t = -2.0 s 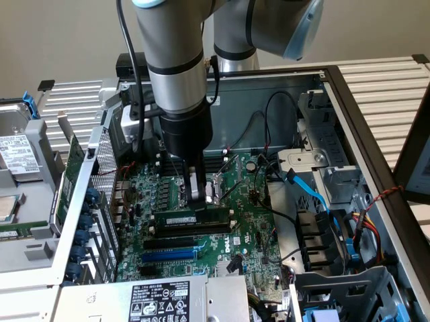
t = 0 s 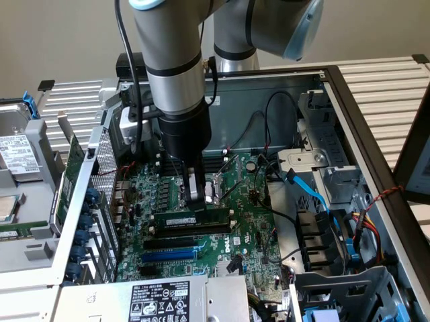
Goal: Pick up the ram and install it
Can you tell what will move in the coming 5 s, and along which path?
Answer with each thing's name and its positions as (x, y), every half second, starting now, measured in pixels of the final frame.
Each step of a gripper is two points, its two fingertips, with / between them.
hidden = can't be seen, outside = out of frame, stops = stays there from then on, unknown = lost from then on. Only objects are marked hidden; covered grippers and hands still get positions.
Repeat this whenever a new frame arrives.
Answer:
black two-finger gripper: (201, 221)/(200, 218) (201, 222)/(200, 218) (201, 222)/(200, 219) (200, 223)/(200, 219) (200, 224)/(199, 219) (198, 226)/(197, 219) (197, 226)/(195, 218) (196, 222)/(195, 214) (195, 217)/(194, 210) (194, 213)/(193, 208) (192, 211)/(191, 208)

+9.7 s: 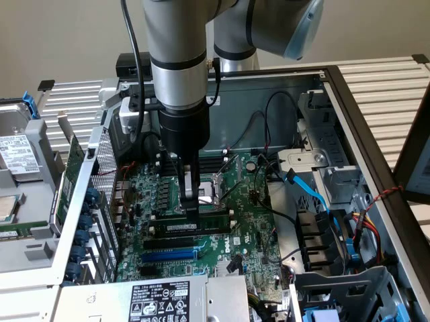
black two-finger gripper: (193, 219)/(192, 216) (193, 219)/(192, 216) (193, 220)/(192, 216) (193, 220)/(192, 216) (193, 218)/(192, 214) (192, 216)/(192, 212) (192, 214)/(192, 211) (192, 212)/(191, 209) stops

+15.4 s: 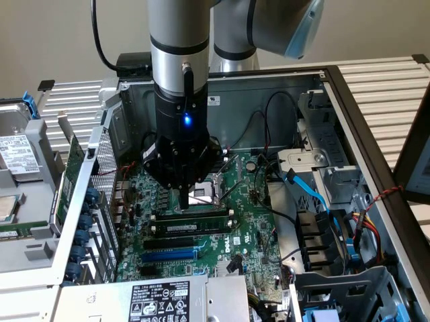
black two-finger gripper: (182, 209)/(187, 209) (186, 209)/(191, 209) (188, 210)/(192, 209) (186, 212)/(191, 211) (185, 213)/(189, 213) (182, 214)/(186, 214) (179, 215)/(183, 215) (176, 216)/(180, 216) (174, 217)/(178, 217) (172, 218)/(177, 218) (171, 220)/(175, 219)

